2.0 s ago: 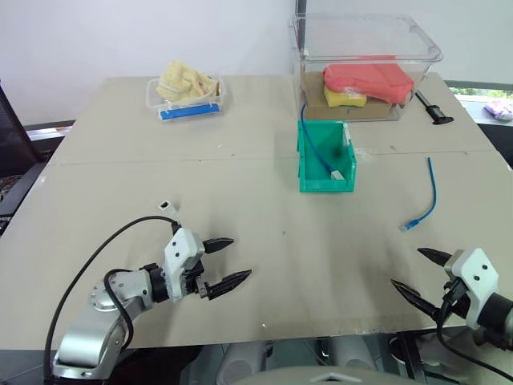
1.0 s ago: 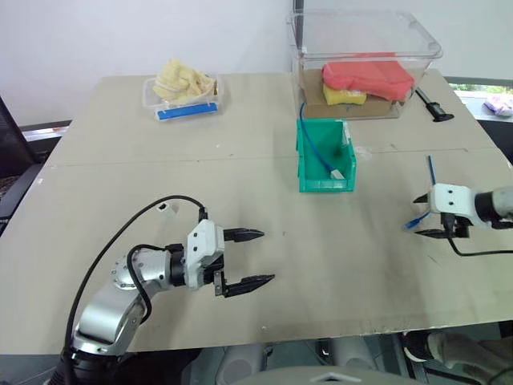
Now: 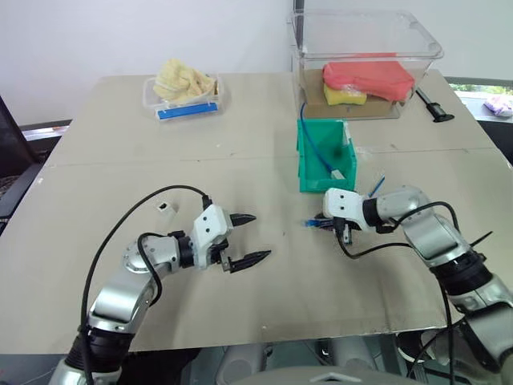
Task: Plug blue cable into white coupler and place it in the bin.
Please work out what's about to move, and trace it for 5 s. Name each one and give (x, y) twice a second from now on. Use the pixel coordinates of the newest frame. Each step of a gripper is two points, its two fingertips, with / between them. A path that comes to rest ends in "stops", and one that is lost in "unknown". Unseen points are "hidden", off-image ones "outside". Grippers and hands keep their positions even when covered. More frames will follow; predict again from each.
blue network cable: (349, 212) (352, 215) (349, 213) (364, 200) (384, 182) (381, 176) (385, 169) (380, 170) (375, 167) (384, 170) (379, 138)
white coupler: (167, 209) (167, 209) (167, 209) (167, 209) (167, 209) (167, 209) (167, 209) hidden (163, 211) (172, 211) (286, 208)
left gripper: (256, 217)/(272, 251) (279, 212)/(291, 244) (297, 210)/(306, 234) (314, 212)/(316, 217) (325, 196)/(328, 203) (323, 188)/(326, 199) (292, 179)/(301, 200) (176, 174)/(196, 186) (151, 204)/(172, 212) (180, 208)/(188, 212) (292, 206)/(297, 215)
right gripper: (314, 218)/(314, 225) (343, 212)/(332, 250) (397, 225)/(371, 259) (381, 219)/(356, 241) (349, 204)/(335, 209) (333, 186)/(330, 189) (333, 185)/(331, 189) (331, 186)/(329, 189) (328, 184)/(325, 187) (334, 188)/(332, 191) (332, 195)/(329, 201)

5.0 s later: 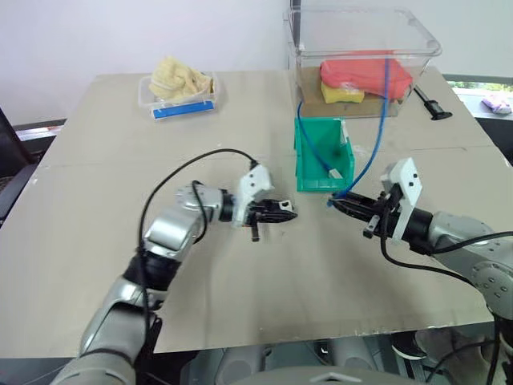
blue network cable: (379, 138) (318, 138) (295, 144) (289, 147) (284, 150) (323, 164) (291, 158) (285, 160) (289, 159) (293, 158) (295, 155)
white coupler: (286, 208) (297, 215) (297, 216) (295, 216) (293, 217) hidden (302, 221) (301, 221) stops
left gripper: (292, 206)/(297, 215) (301, 213)/(306, 223) (301, 214)/(307, 223) (299, 215)/(305, 224) (297, 215)/(303, 225) (302, 219)/(308, 229) stops
right gripper: (332, 195)/(329, 201) (308, 198)/(306, 206) (298, 200)/(297, 207) (294, 202)/(294, 209) (290, 205)/(290, 212) (291, 212)/(292, 218) (297, 205)/(297, 213) (294, 205)/(294, 212) (296, 204)/(295, 211) stops

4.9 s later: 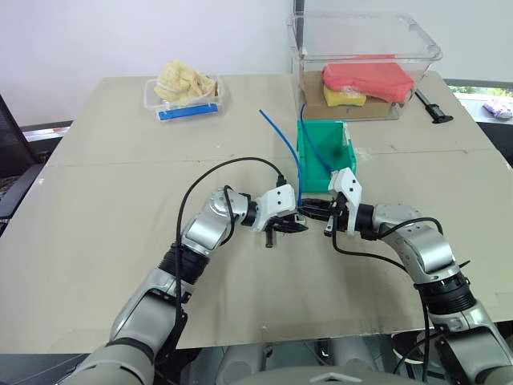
blue network cable: (295, 156) (294, 152) (291, 155) (289, 155) (289, 157) (286, 161) (285, 160) (283, 161) (281, 162) (277, 165) (282, 167)
white coupler: (299, 220) (297, 217) (295, 218) (295, 220) (295, 221) (295, 223) (294, 222) (294, 223) (292, 224) (290, 229) (291, 232)
left gripper: (302, 219)/(308, 229) (301, 217)/(306, 227) (298, 218)/(304, 228) (298, 220)/(304, 230) (298, 221)/(303, 231) (298, 221)/(303, 231) (298, 221)/(303, 231) (298, 222)/(302, 231) (295, 223)/(300, 233) (294, 228)/(299, 237) (295, 231)/(299, 241)
right gripper: (299, 202)/(297, 209) (297, 201)/(295, 207) (294, 201)/(293, 208) (293, 202)/(292, 209) (293, 203)/(292, 211) (291, 207)/(290, 215) (292, 206)/(290, 214) (290, 208)/(289, 216) (287, 208)/(286, 216) (285, 213)/(284, 221) (286, 218)/(285, 226)

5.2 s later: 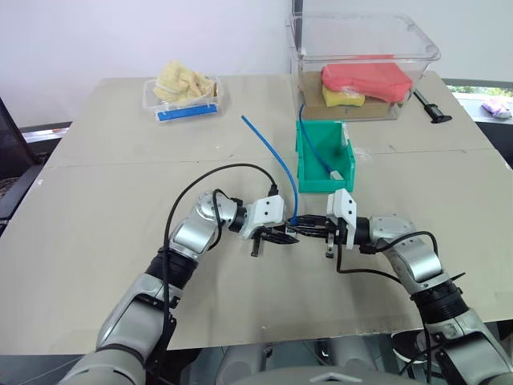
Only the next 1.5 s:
blue network cable: (285, 168) (273, 170) (266, 145) (292, 120)
white coupler: (291, 232) (291, 233) (298, 202) (333, 156)
left gripper: (295, 231)/(300, 241) (295, 231)/(300, 241) (304, 198)/(310, 207) (343, 139)/(346, 144)
right gripper: (288, 220)/(286, 227) (293, 217)/(289, 232) (354, 192)/(330, 227) (412, 196)/(371, 219)

